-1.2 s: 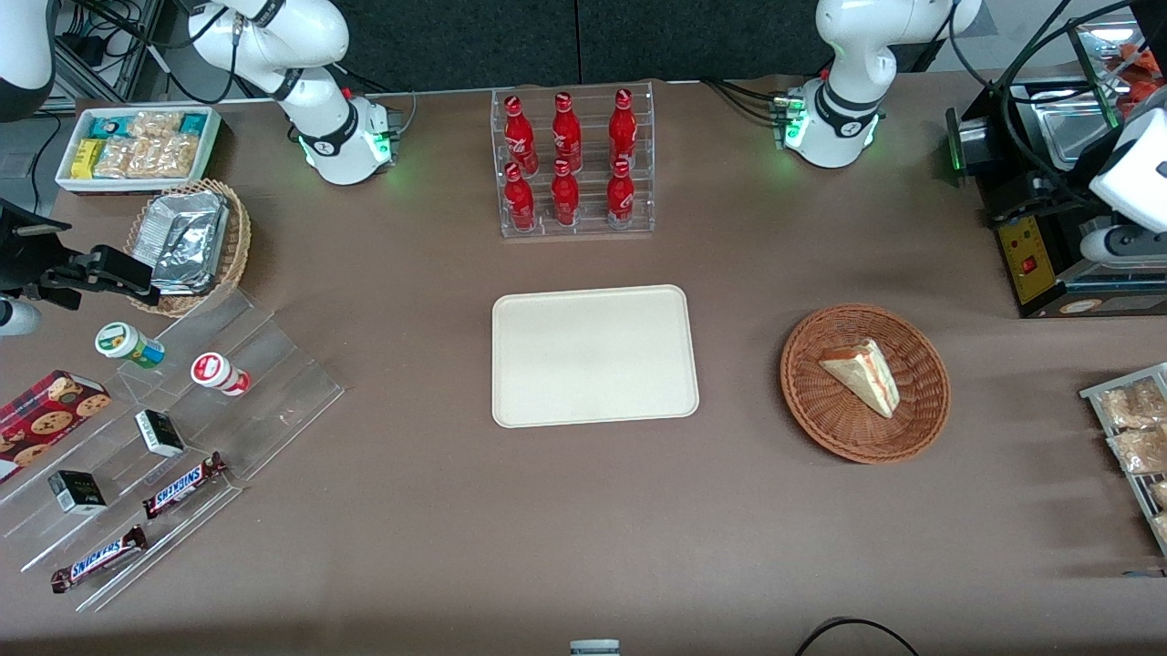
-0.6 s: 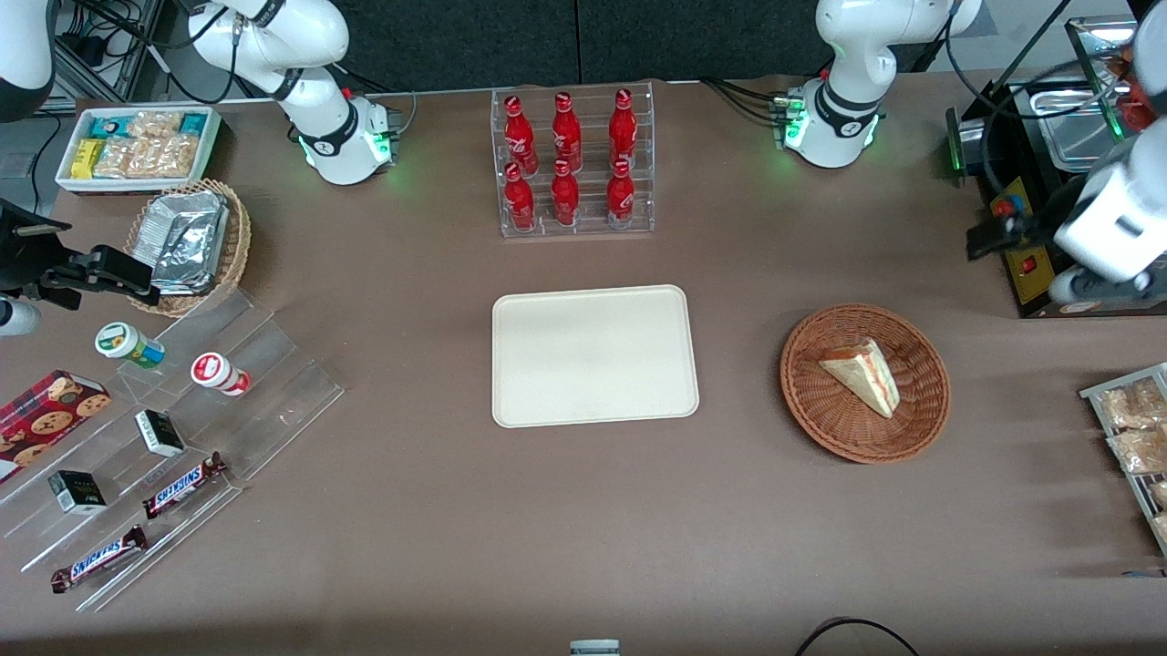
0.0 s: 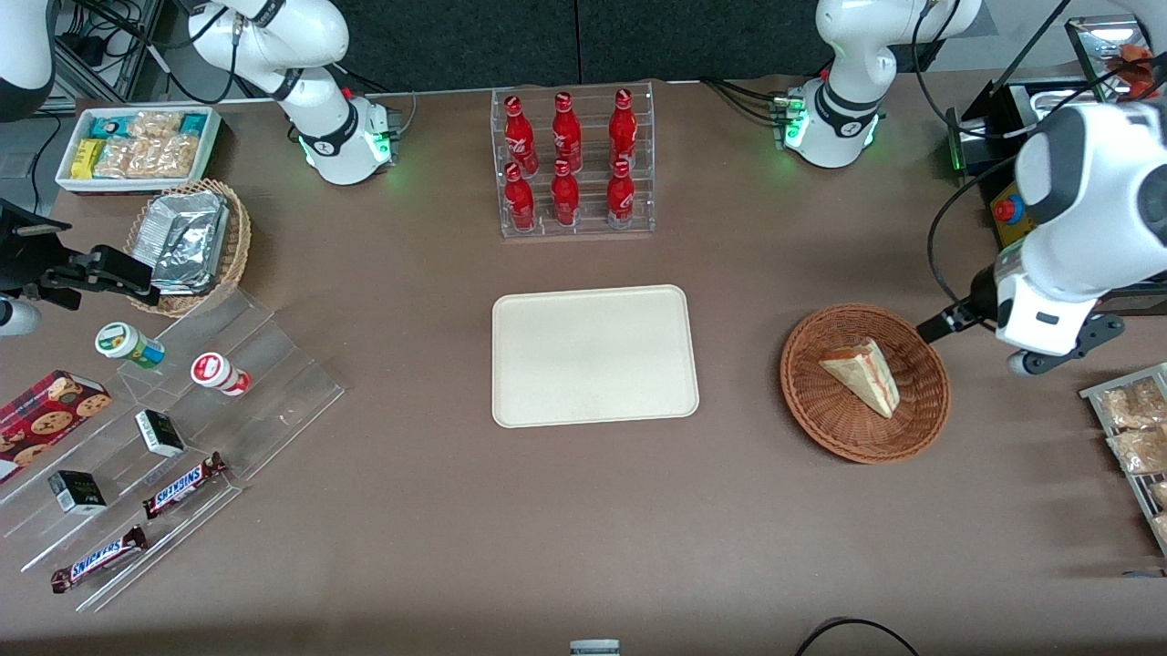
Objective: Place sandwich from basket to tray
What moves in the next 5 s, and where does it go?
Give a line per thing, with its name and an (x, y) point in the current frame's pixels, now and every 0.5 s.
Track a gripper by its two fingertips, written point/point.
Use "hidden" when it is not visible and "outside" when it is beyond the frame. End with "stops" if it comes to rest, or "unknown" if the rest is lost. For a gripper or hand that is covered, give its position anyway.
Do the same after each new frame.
triangular sandwich: (863, 374) (863, 374) (863, 374) (863, 375) (864, 379) (855, 369) (776, 357) (665, 354) (611, 352) (587, 354) (585, 355)
gripper: (925, 335)/(977, 308) (884, 370)/(920, 336) (856, 383)/(890, 351) (847, 383)/(881, 352) (854, 376)/(867, 364) (874, 354)/(880, 349) (770, 335)/(778, 331) (650, 322)/(658, 322) (603, 332)/(611, 332) (581, 335)/(588, 335) (572, 337)/(599, 338)

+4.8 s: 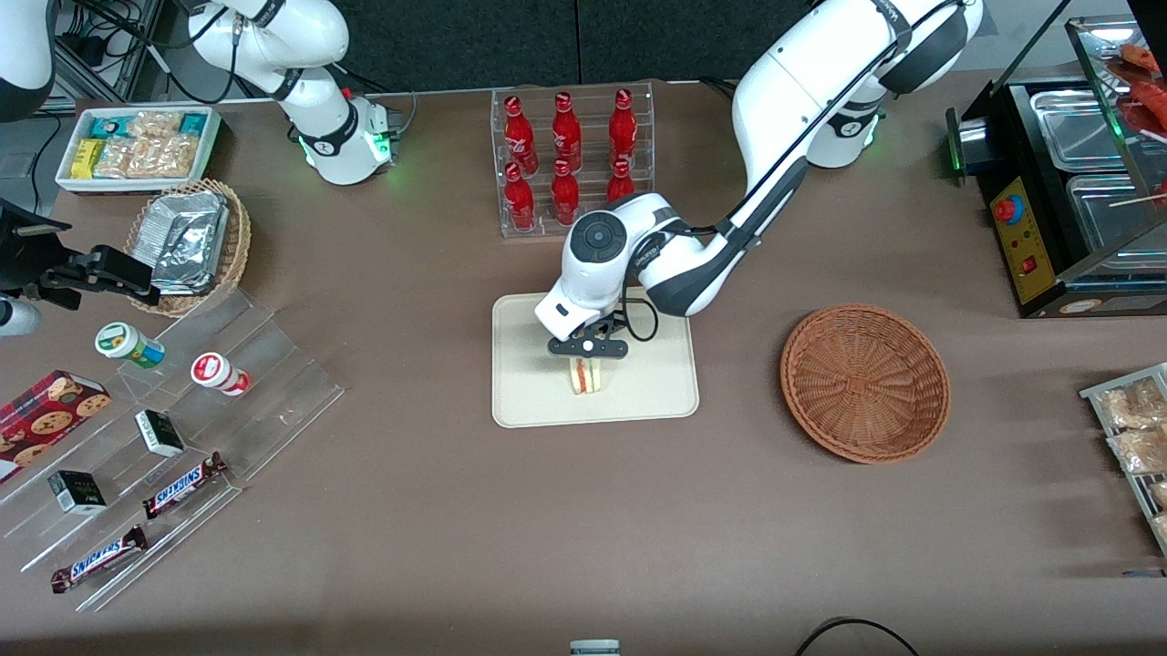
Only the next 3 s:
gripper: (578, 337)/(591, 337) (565, 340)/(612, 341) (585, 345)/(637, 336) (674, 355)/(731, 331) (738, 347)/(797, 321) (834, 324)/(901, 305) (925, 291)/(997, 285)

